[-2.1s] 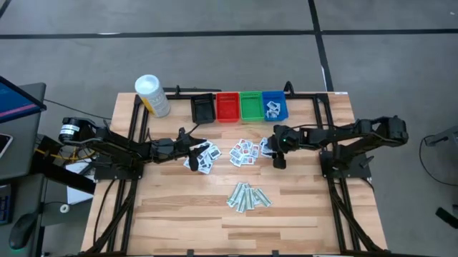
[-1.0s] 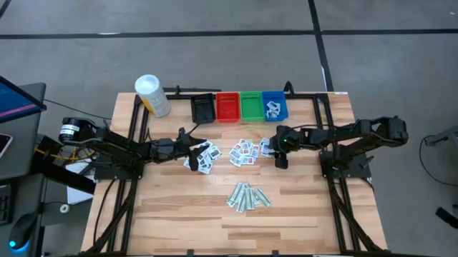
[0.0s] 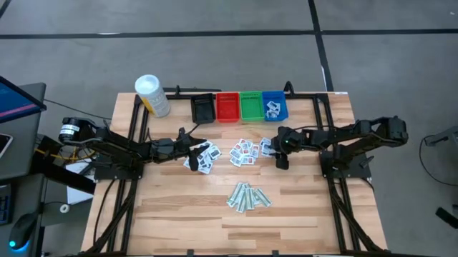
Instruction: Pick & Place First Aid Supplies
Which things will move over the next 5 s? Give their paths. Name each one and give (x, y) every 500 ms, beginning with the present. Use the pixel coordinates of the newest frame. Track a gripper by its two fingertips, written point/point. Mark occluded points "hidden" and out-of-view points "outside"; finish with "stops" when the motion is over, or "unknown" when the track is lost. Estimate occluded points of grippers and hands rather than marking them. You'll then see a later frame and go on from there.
blue and white packet: (267, 148) (267, 147) (268, 146) (265, 144) (261, 140) (261, 133) (262, 126) (270, 108) (272, 105) stops
robot's right gripper: (269, 153)/(270, 147) (270, 152)/(270, 148) (270, 152)/(270, 151) (267, 147)/(267, 147) (264, 142)/(264, 142) (263, 137)/(263, 137) (265, 129)/(265, 129) (274, 110)/(274, 110) (274, 108)/(274, 108) (270, 111)/(273, 108) (263, 146)/(263, 142)

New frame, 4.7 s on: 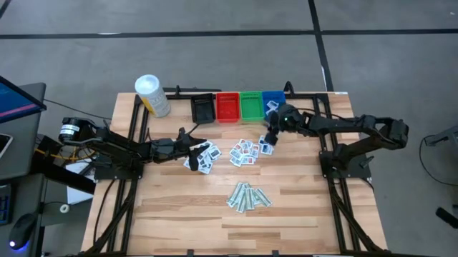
blue and white packet: (265, 141) (265, 141) (265, 141) (265, 141) (265, 141) (268, 143) (273, 144) (269, 146) (271, 134) (275, 116) (277, 106)
robot's right gripper: (262, 125)/(263, 121) (266, 153)/(266, 149) (269, 156)/(269, 150) (270, 159)/(269, 151) (269, 158)/(268, 153) (269, 158)/(269, 156) (270, 157)/(270, 157) (268, 151)/(268, 151) (270, 141)/(270, 141) (274, 121)/(274, 121) (276, 109)/(276, 109)

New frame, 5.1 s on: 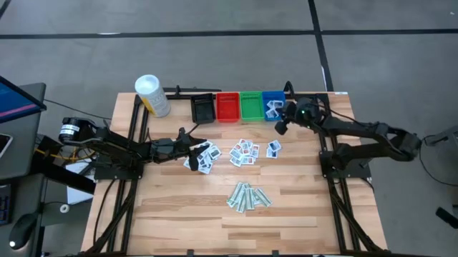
blue and white packet: (275, 146) (275, 146) (275, 146) (275, 146) (274, 146) (270, 146) (271, 142) (271, 133) (271, 124) (273, 106) (278, 99)
robot's right gripper: (275, 109)/(275, 109) (272, 108)/(274, 106) (266, 123)/(269, 118) (272, 150)/(273, 144) (273, 153)/(273, 147) (270, 154)/(271, 149) (271, 153)/(271, 151) (270, 144)/(270, 144) (270, 126)/(270, 126) (272, 106)/(272, 106) (276, 101)/(276, 101)

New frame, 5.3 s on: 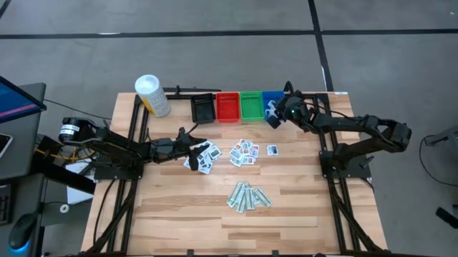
blue and white packet: (272, 150) (272, 150) (272, 150) (271, 149) (266, 148) (266, 144) (268, 137) (271, 130) (272, 121) (273, 111) (274, 105)
robot's right gripper: (273, 103)/(276, 100) (264, 122)/(266, 117) (269, 149)/(268, 144) (270, 152)/(270, 148) (265, 155)/(265, 150) (266, 154)/(266, 152) (266, 152)/(266, 151) (267, 141)/(267, 141) (272, 116)/(272, 116) (274, 104)/(275, 104) (273, 107)/(275, 105)

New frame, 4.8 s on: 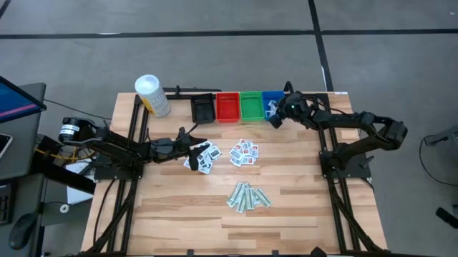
robot's left gripper: (207, 140)/(209, 145) (207, 140)/(209, 145) (207, 140)/(209, 145) (207, 140)/(210, 145) (209, 161)/(209, 166) (201, 163)/(201, 169) (192, 158)/(193, 164) (193, 157)/(193, 163) (193, 156)/(193, 162) (193, 158)/(194, 160) (196, 160)/(196, 160)
robot's right gripper: (274, 106)/(276, 104) (257, 124)/(257, 121) (258, 151)/(257, 149) (255, 154)/(255, 152) (265, 154)/(264, 151) stops

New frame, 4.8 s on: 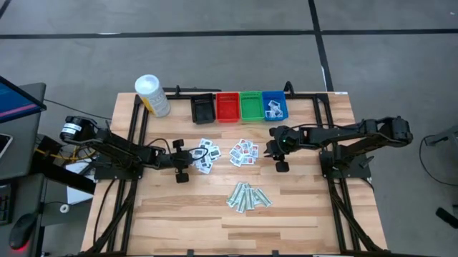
black and white packet: (198, 153) (198, 153) (199, 153) (199, 153) (200, 153) (200, 153) (203, 147) (202, 120) (203, 109) (205, 107) (205, 111)
robot's left gripper: (194, 159)/(194, 159) (197, 160)/(197, 160) (198, 154)/(198, 159) (196, 154)/(196, 160) (194, 155)/(195, 160) (195, 157)/(195, 158) (202, 153)/(202, 153) (200, 123)/(200, 123) (201, 109)/(201, 109) (204, 111)/(204, 111) (204, 112)/(204, 112)

